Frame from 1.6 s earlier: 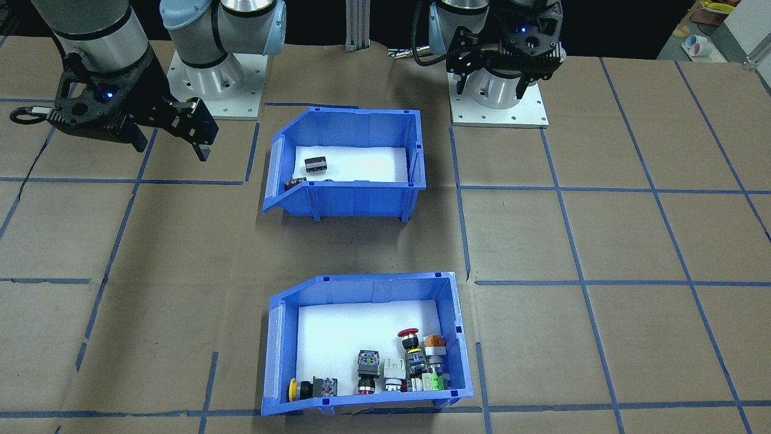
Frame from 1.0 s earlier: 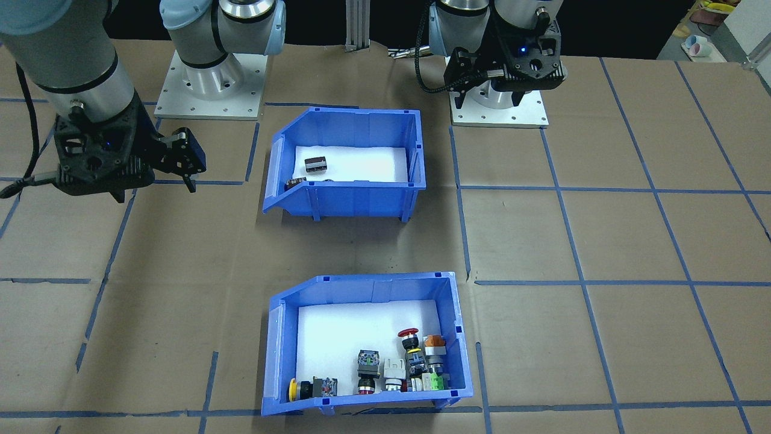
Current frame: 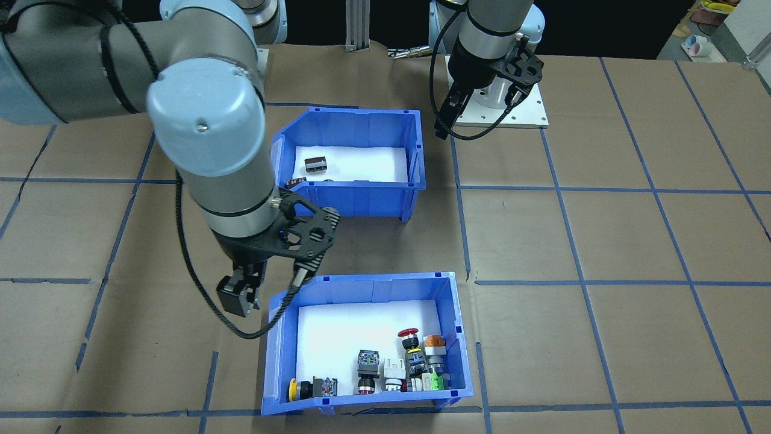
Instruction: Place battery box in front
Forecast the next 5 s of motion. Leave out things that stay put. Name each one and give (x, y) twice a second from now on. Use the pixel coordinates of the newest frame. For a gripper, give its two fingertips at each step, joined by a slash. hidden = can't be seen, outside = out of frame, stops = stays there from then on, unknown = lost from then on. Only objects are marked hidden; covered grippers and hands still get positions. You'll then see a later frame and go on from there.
blue bin with black batteries: (346, 164) (346, 164) (346, 164) (346, 164) (346, 164) (346, 162) (347, 161) (349, 167) (354, 182) (359, 198) (346, 254)
blue bin with push buttons: (366, 344) (366, 344) (366, 344) (366, 344) (356, 346) (304, 359) (251, 373) (196, 358) (137, 312) (80, 267) (90, 256)
left gripper: (257, 277)/(239, 313) (319, 286)/(310, 315) (382, 295)/(381, 317) (393, 300)/(393, 316) (382, 306)/(382, 317) (329, 317)/(328, 328) (275, 328)/(274, 340) (211, 310)/(210, 322) (136, 261)/(134, 271) (64, 213)/(61, 221) (80, 201)/(76, 209)
right gripper: (441, 137)/(464, 116) (425, 134)/(441, 112) (410, 131)/(418, 108) (393, 120)/(397, 101) (377, 111)/(380, 96) (371, 119)/(373, 107) (366, 126)/(367, 117) (364, 136)/(365, 128) (368, 147)/(369, 140) (371, 160)/(372, 152) (364, 216)/(365, 208)

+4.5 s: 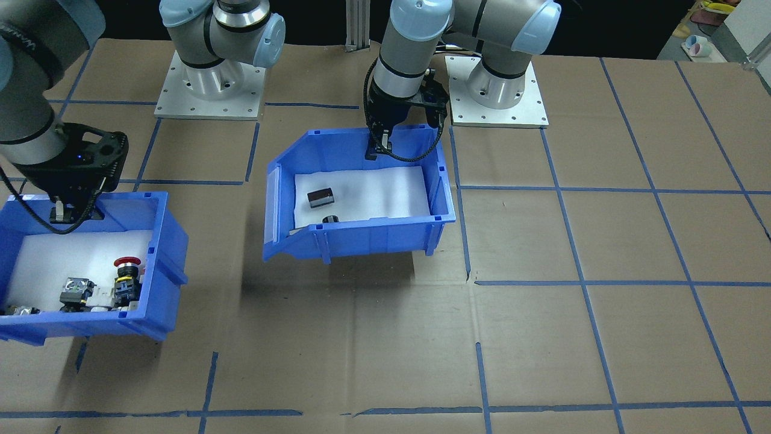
blue bin with black batteries: (359, 197) (347, 252) (334, 308) (327, 351) (333, 360) stops
blue bin with push buttons: (79, 268) (90, 257) (101, 245) (108, 237) (108, 237) (124, 223) (141, 207) (186, 195) (243, 193) (299, 193) (305, 196)
left gripper: (64, 213)/(60, 222) (79, 201)/(76, 210) (95, 189)/(91, 198) (106, 181)/(102, 189) (106, 181)/(102, 189) (124, 169)/(120, 176) (144, 155)/(141, 163) (198, 143)/(195, 150) (257, 144)/(255, 151) (315, 146)/(315, 153) (319, 146)/(319, 157)
right gripper: (371, 158)/(372, 151) (364, 214)/(365, 206) (357, 271)/(358, 262) (352, 315)/(354, 305) (355, 329)/(356, 316) (390, 260)/(408, 241) (428, 185)/(464, 159) (456, 138)/(520, 140) (463, 120)/(529, 129) (468, 105)/(535, 118) (482, 104)/(549, 116)

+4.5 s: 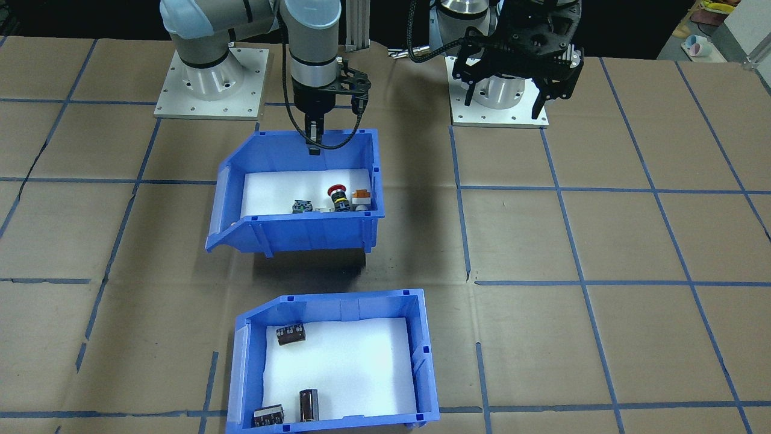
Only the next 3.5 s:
blue bin with push buttons: (299, 193) (305, 196) (311, 198) stops
left gripper: (314, 146)/(314, 153) (319, 146)/(318, 157) (324, 147)/(322, 160) (317, 150)/(307, 166) (279, 163)/(240, 179) (243, 174)/(179, 189) (229, 173)/(165, 177) (214, 172)/(150, 165)
right gripper: (467, 105)/(535, 118) (482, 104)/(548, 116) (496, 104)/(561, 114) (504, 105)/(569, 113) (499, 109)/(563, 118) (494, 113)/(556, 123) stops

